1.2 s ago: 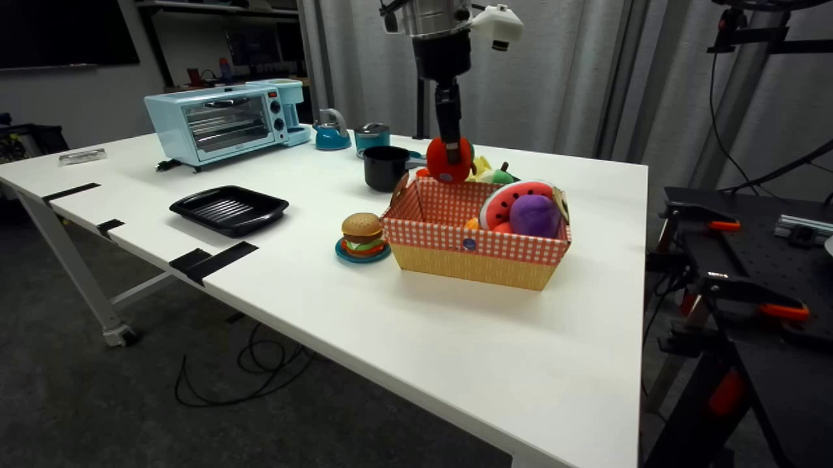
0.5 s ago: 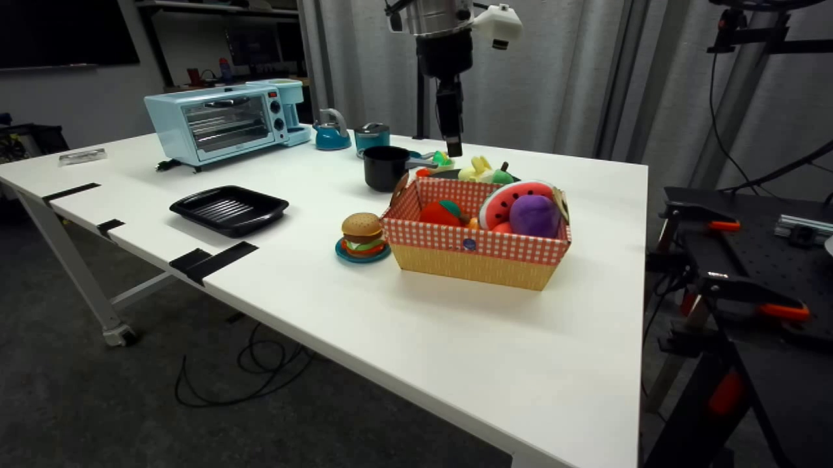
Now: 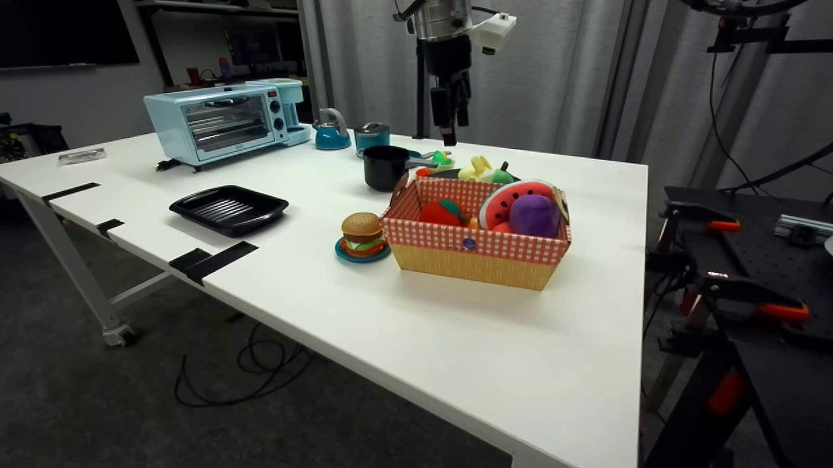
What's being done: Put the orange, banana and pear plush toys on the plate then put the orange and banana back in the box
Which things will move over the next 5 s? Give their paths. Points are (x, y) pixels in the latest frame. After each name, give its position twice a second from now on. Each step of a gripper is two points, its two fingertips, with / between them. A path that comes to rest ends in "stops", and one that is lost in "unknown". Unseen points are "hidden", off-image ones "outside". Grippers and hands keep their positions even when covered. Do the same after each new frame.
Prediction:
yellow banana plush toy: (476, 173) (476, 173) (476, 173) (476, 173) (476, 173) (476, 173) (476, 173) (476, 173) (475, 173) (470, 174) (453, 170)
gripper: (464, 126)/(452, 145) (468, 135)/(444, 151) (477, 143)/(446, 157) (483, 158)/(451, 173) (487, 167)/(454, 182) (489, 166)/(454, 181) (491, 167)/(457, 181) (497, 167)/(461, 181) (493, 175)/(474, 183) (483, 180)/(482, 180) (462, 170)/(462, 170)

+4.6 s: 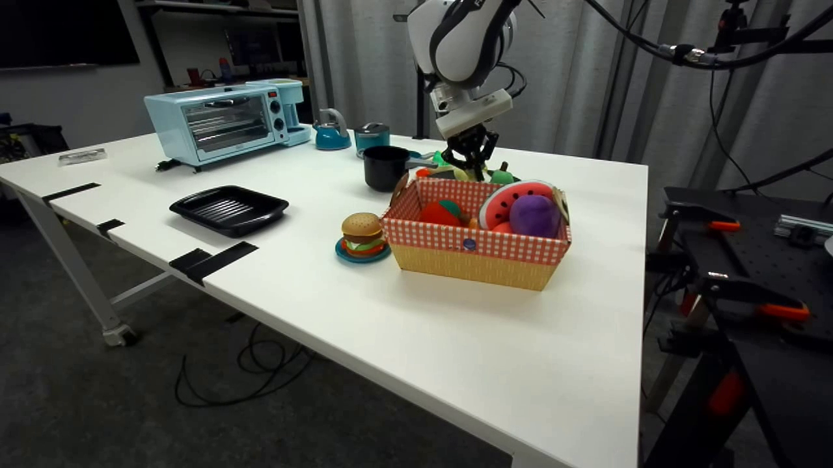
yellow banana plush toy: (469, 174) (449, 169) (423, 134) (427, 110) (448, 126) (469, 141) (485, 184) (491, 227) stops
gripper: (481, 179)/(481, 179) (456, 165)/(455, 166) (440, 127)/(439, 127) (441, 101)/(440, 101) (445, 113)/(445, 113) (482, 128)/(482, 128) (521, 139)/(516, 147) (533, 122)/(523, 145) (554, 116)/(550, 130) (563, 90)/(560, 92) (564, 69)/(559, 68)

